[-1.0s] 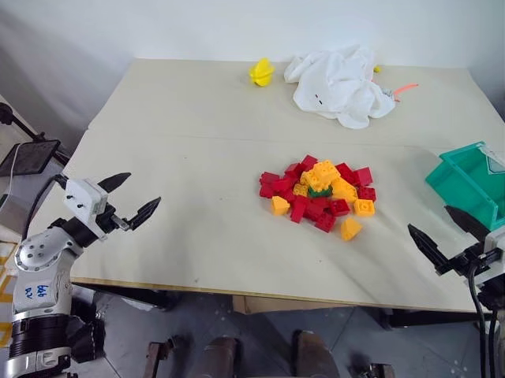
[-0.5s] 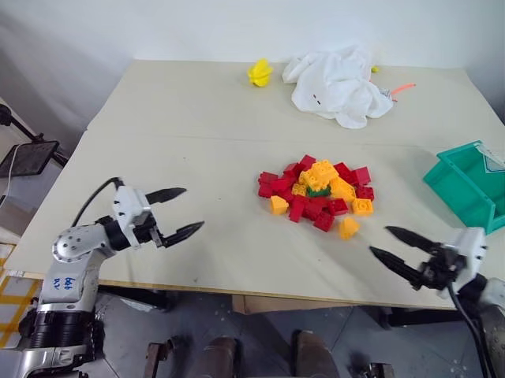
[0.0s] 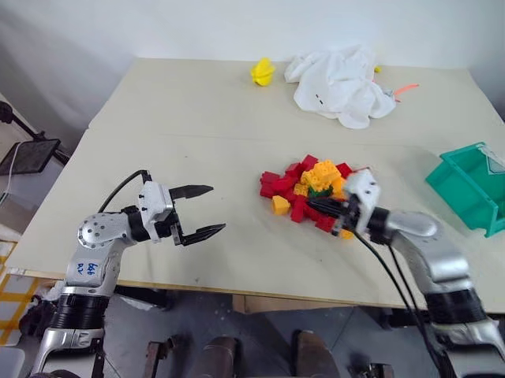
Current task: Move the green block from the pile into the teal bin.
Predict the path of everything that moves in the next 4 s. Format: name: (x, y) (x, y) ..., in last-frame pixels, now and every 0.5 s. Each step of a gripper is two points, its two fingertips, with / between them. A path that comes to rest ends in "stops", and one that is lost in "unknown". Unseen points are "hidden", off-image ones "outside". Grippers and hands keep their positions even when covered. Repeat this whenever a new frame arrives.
green block: (320, 190) (320, 187) (322, 187) (317, 186) (321, 188) (360, 178) (424, 162) (490, 160) (481, 181)
yellow sloped block: (327, 171) (323, 134) (323, 124) (317, 124) (323, 124) (323, 123) (324, 122) (317, 121) (316, 121)
yellow sloped block: (318, 180) (332, 152) (351, 148) (345, 147) (351, 147) (351, 147) (353, 146) (345, 144) (345, 143)
large yellow block: (344, 190) (350, 192) (353, 191) (348, 190) (353, 192) (354, 192) (355, 191) (349, 188) (349, 187)
red block: (346, 173) (350, 166) (353, 165) (347, 165) (353, 166) (353, 166) (354, 166) (346, 163) (346, 162)
left gripper: (214, 188)/(226, 224) (215, 183)/(230, 216) (214, 183)/(230, 216) (203, 182)/(219, 214) (209, 181)/(225, 214) (216, 176)/(233, 210) (227, 166)/(246, 201) (245, 158)/(264, 196) (242, 165)/(260, 200)
right gripper: (309, 199)/(307, 203) (332, 161)/(331, 165) (374, 186)/(372, 190) (418, 193)/(399, 217) (346, 173)/(335, 201) (365, 164)/(354, 186) (435, 156)/(419, 171) (498, 157)/(484, 164) (491, 159)/(486, 161)

